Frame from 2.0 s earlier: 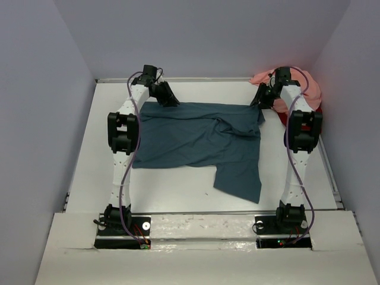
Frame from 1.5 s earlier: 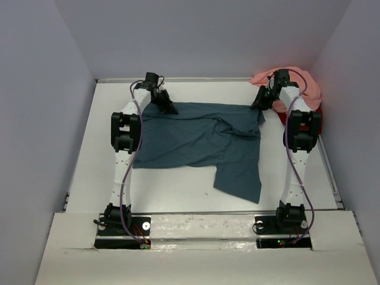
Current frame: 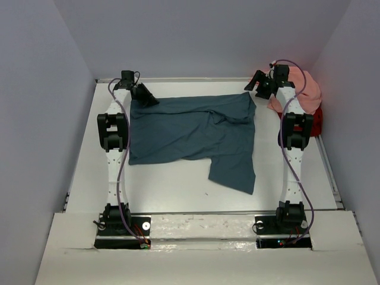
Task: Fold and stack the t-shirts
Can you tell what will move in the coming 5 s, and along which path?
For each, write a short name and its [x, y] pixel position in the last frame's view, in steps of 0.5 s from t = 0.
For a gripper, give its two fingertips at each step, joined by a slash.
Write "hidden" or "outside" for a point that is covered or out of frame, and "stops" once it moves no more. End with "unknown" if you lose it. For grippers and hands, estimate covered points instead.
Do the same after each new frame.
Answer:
robot's left gripper: [158, 102]/[159, 102] [178, 90]/[178, 90] [225, 103]/[225, 103] [217, 101]/[217, 101] [211, 102]/[211, 102] [206, 104]/[206, 104] [204, 107]/[204, 107] stops
robot's right gripper: [245, 89]/[256, 94] [248, 87]/[250, 88] [237, 103]/[237, 103] [226, 109]/[226, 109] [221, 110]/[226, 114] [204, 108]/[214, 108] [215, 115]/[224, 114] [216, 121]/[225, 121] [215, 125]/[226, 125] [217, 120]/[225, 122] [220, 121]/[221, 121]

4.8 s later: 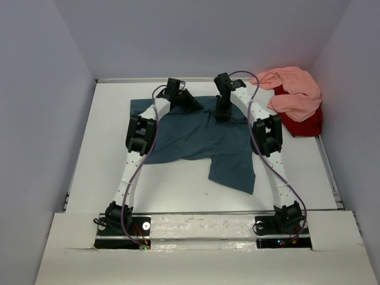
robot's left gripper: [203, 107]/[203, 107] [201, 107]/[201, 107] [201, 107]/[201, 107] [201, 107]/[201, 107] [200, 106]/[200, 106] [198, 106]/[198, 106] [195, 92]/[195, 92] [179, 88]/[179, 88] [169, 99]/[169, 99] [162, 101]/[162, 101] [149, 104]/[149, 104]
robot's right gripper: [219, 120]/[222, 121] [220, 121]/[220, 121] [218, 120]/[218, 120] [217, 125]/[217, 125] [208, 126]/[220, 130] [219, 113]/[221, 113] [236, 106]/[236, 106] [233, 100]/[233, 100] [237, 100]/[237, 100] [241, 96]/[241, 96] [243, 95]/[243, 95]

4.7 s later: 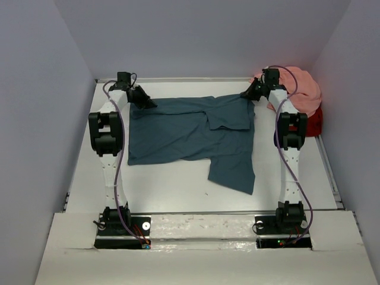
robot's left gripper: [157, 105]/[157, 105] [143, 101]/[143, 101] [137, 101]/[137, 101] [139, 129]/[139, 129] [138, 149]/[139, 149] [129, 165]/[135, 160] [130, 162]/[135, 156] [129, 160]/[135, 155] [133, 156]/[133, 156] stops
robot's right gripper: [243, 96]/[243, 96] [244, 94]/[244, 94] [249, 84]/[254, 88] [247, 106]/[255, 114] [253, 140]/[263, 149] [252, 171]/[265, 179] [253, 174]/[266, 182] [253, 178]/[267, 188] [250, 180]/[263, 189] [242, 187]/[253, 194] [245, 188]/[253, 193]

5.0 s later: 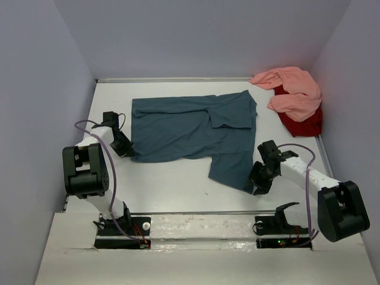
dark teal t-shirt: [202, 134] [202, 134] [202, 133] [201, 133] [201, 132] [200, 130] [198, 127] [197, 125] [197, 122] [198, 119] [197, 117]
robot's left gripper: [133, 155]/[133, 155] [133, 155]/[133, 155] [133, 153]/[133, 153] [133, 153]/[133, 153] [132, 151]/[132, 151] [130, 150]/[130, 150] [129, 147]/[129, 147] [128, 145]/[128, 145] [128, 139]/[128, 139] [127, 133]/[127, 133] [127, 129]/[127, 129]
robot's right gripper: [245, 188]/[253, 193] [249, 191]/[249, 191] [250, 189]/[250, 189] [254, 181]/[254, 181] [255, 174]/[255, 174] [261, 165]/[261, 165] [267, 154]/[267, 154] [272, 146]/[272, 146] [272, 135]/[272, 135] [271, 122]/[271, 122] [269, 111]/[269, 111]

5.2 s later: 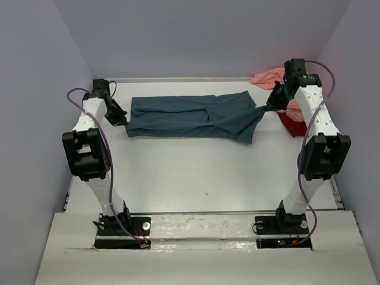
robot's left gripper: [126, 124]/[126, 124] [126, 121]/[126, 121] [127, 119]/[127, 119] [127, 114]/[127, 114] [125, 116]/[136, 108] [124, 103]/[134, 94] [145, 114]/[146, 113] [149, 116]/[149, 116] [150, 117]/[150, 117] [150, 119]/[150, 119] [151, 120]/[151, 120]
robot's right gripper: [267, 110]/[267, 110] [265, 102]/[265, 102] [261, 103]/[261, 103] [259, 99]/[259, 99] [250, 95]/[262, 100] [249, 116]/[259, 122] [246, 129]/[254, 134] [243, 128]/[252, 134] [241, 127]/[250, 131] [245, 130]/[246, 131] [247, 128]/[247, 128]

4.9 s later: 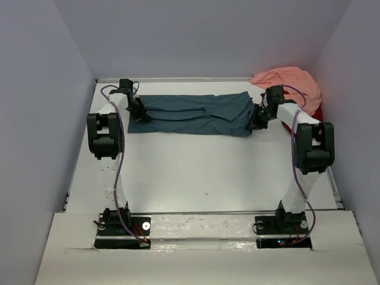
robot's right gripper: [246, 128]/[247, 129] [248, 126]/[248, 126] [253, 126]/[253, 126] [259, 127]/[259, 127] [255, 127]/[267, 131] [251, 130]/[261, 133] [247, 134]/[255, 135] [247, 134]/[255, 134] [249, 133]/[250, 133] [252, 134]/[252, 134] [260, 133]/[260, 133]

